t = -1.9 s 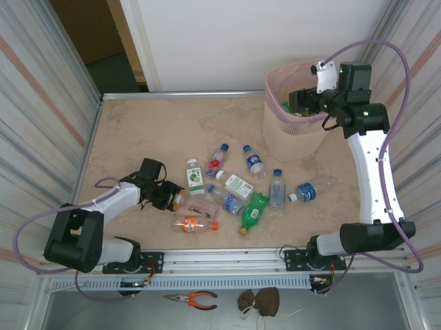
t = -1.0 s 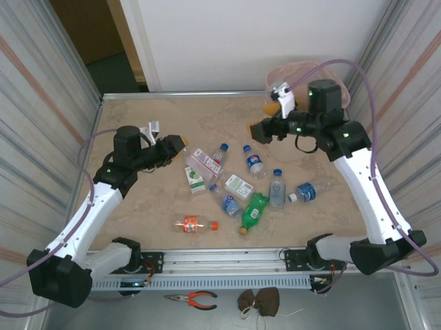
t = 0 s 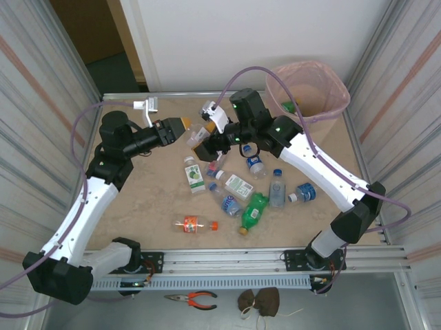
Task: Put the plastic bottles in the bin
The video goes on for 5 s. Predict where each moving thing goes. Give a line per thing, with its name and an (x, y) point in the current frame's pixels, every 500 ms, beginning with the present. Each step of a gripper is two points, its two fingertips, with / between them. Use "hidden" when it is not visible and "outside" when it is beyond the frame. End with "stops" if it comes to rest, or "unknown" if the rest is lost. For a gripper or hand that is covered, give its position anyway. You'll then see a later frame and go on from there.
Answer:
clear square bottle with white cap: (205, 143) (235, 123) (265, 103) (291, 89) (297, 96) (303, 103) (307, 109) (305, 113) hidden hidden hidden
robot's left gripper: (186, 124)/(190, 123) (186, 124)/(190, 123) (179, 123)/(187, 122) (177, 124)/(185, 123) (175, 125)/(183, 123) (174, 125)/(182, 124) (173, 127)/(181, 125) (174, 131)/(182, 128) (175, 158)/(183, 151) (167, 205)/(175, 188) (170, 239)/(180, 215)
robot's right gripper: (193, 150)/(204, 132) (195, 147)/(203, 134) (222, 123)/(232, 113) (292, 78)/(308, 73) (308, 84)/(324, 78) (306, 101)/(321, 95) (303, 106)/(321, 98) (307, 92)/(329, 84) (300, 96)/(323, 87) (297, 113)/(319, 106) (296, 117)/(319, 110)

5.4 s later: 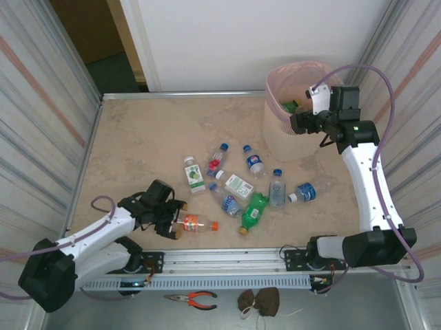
orange-label bottle with orange cap: (194, 223) (203, 197) (212, 172) (220, 146) (226, 147) (226, 147) (253, 120) (285, 91) (294, 86) (292, 94) (291, 101)
robot's left gripper: (181, 232)/(186, 212) (185, 222)/(190, 207) (193, 177)/(200, 165) (211, 143)/(219, 134) (220, 142)/(228, 135) (219, 142)/(227, 135) (195, 135)/(204, 126) (183, 146)/(195, 139) (183, 150)/(195, 144) stops
robot's right gripper: (296, 118)/(318, 111) (291, 121)/(313, 113) (263, 135)/(280, 125) (227, 152)/(238, 139) (219, 152)/(229, 142) (218, 151)/(226, 144) (234, 129)/(243, 123) (284, 81)/(296, 78) (283, 87)/(294, 86) (275, 106)/(285, 106) (275, 110)/(289, 111)

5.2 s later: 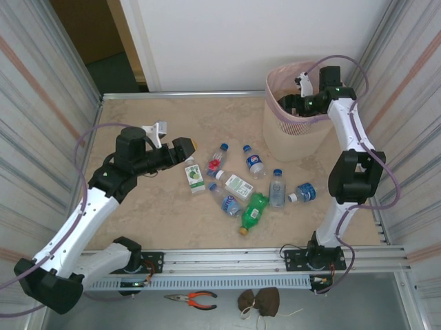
orange-label bottle with orange cap: (290, 105) (297, 110) (304, 112) hidden hidden hidden hidden hidden hidden hidden hidden
bottle with green-and-white fruit label: (194, 176) (194, 176) (194, 176) (194, 176) (194, 176) (193, 177) (193, 178) (199, 165) (210, 142) (220, 134) (230, 134)
robot's left gripper: (185, 153)/(197, 147) (188, 155)/(200, 149) (182, 160)/(200, 154) (187, 176)/(205, 171) (188, 182)/(206, 177) (185, 187)/(205, 182) (185, 192)/(202, 188) (186, 189)/(201, 186) (201, 155)/(213, 155) (222, 149)/(229, 155) (235, 150)/(237, 159)
robot's right gripper: (277, 108)/(290, 109) (285, 96)/(298, 95) (294, 96)/(309, 93) (295, 106)/(311, 103) (296, 108)/(312, 105) (296, 109)/(312, 105) (296, 109)/(312, 105) (290, 111)/(306, 106) (269, 114)/(282, 108) (232, 125)/(243, 113) (221, 132)/(229, 121)

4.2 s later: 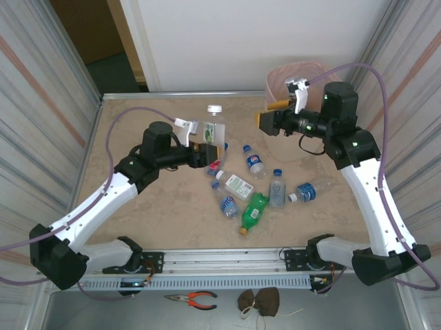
bottle with green-and-white fruit label: (214, 133) (224, 134) (234, 135) (263, 115) (304, 83) (314, 98) (312, 104) (311, 106) stops
robot's left gripper: (210, 149)/(220, 152) (230, 150)/(233, 157) (235, 150)/(237, 158) (219, 141)/(226, 153) (214, 146)/(222, 158) (212, 147)/(220, 159) (211, 148)/(219, 159) (208, 148)/(218, 158) (209, 150)/(220, 158) (210, 156)/(222, 160) (208, 162)/(222, 164)
robot's right gripper: (256, 115)/(268, 107) (225, 127)/(237, 116) (222, 132)/(228, 121) (249, 107)/(260, 101) (293, 73)/(312, 72) (303, 92)/(322, 88) (298, 111)/(315, 107) (296, 102)/(318, 98) (301, 94)/(316, 92) (302, 106)/(311, 105) (304, 100)/(313, 100)

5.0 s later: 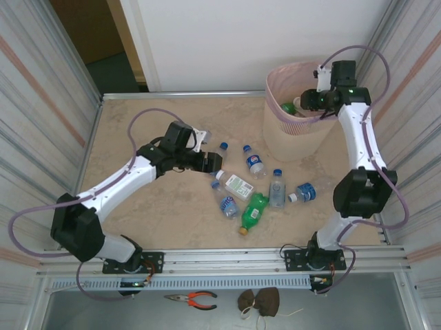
blue-capped bottle with red flower label: (217, 159) (217, 159) (216, 159) (214, 158) (217, 151) (224, 136) (231, 121) (233, 122) (232, 127) (252, 97) (295, 70)
robot's left gripper: (208, 162)/(222, 165) (208, 160)/(223, 165) (206, 161)/(220, 167) (203, 161)/(215, 166) (205, 162)/(214, 165) (217, 136)/(225, 140) (232, 125)/(234, 133) (239, 133)/(238, 143) (235, 127)/(234, 143) (218, 124)/(222, 143) (210, 131)/(217, 148)
robot's right gripper: (304, 101)/(313, 101) (317, 86)/(328, 86) (320, 94)/(331, 93) (319, 98)/(331, 98) (309, 101)/(321, 100) (279, 103)/(289, 100) (254, 113)/(264, 101) (235, 122)/(240, 107) (234, 119)/(238, 106) (248, 91)/(257, 83) (300, 55)/(310, 61)

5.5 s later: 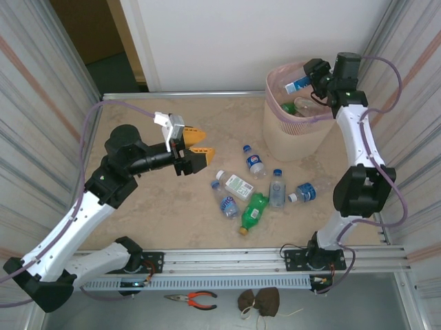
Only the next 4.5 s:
blue-capped bottle with red flower label: (294, 83) (292, 87) (290, 91) (287, 96) stops
bottle with blue-and-pink label: (226, 201) (226, 201) (226, 201) (226, 201) (226, 201) (226, 201) (226, 201) (226, 201) (223, 201) (220, 189)
robot's left gripper: (206, 136)/(214, 152) (203, 140)/(211, 154) (205, 141)/(214, 154) (209, 147)/(219, 155) (207, 163)/(220, 163) (205, 182)/(218, 177) (207, 186)/(218, 180) (210, 189)/(219, 184) (211, 189)/(217, 185) (207, 171)/(215, 168)
robot's right gripper: (307, 67)/(313, 78) (294, 82)/(299, 94) (297, 84)/(303, 98) (312, 72)/(319, 88) (326, 75)/(334, 92) (326, 89)/(334, 105) (330, 88)/(338, 104) (335, 89)/(342, 105) (335, 91)/(343, 106) (318, 89)/(326, 100)

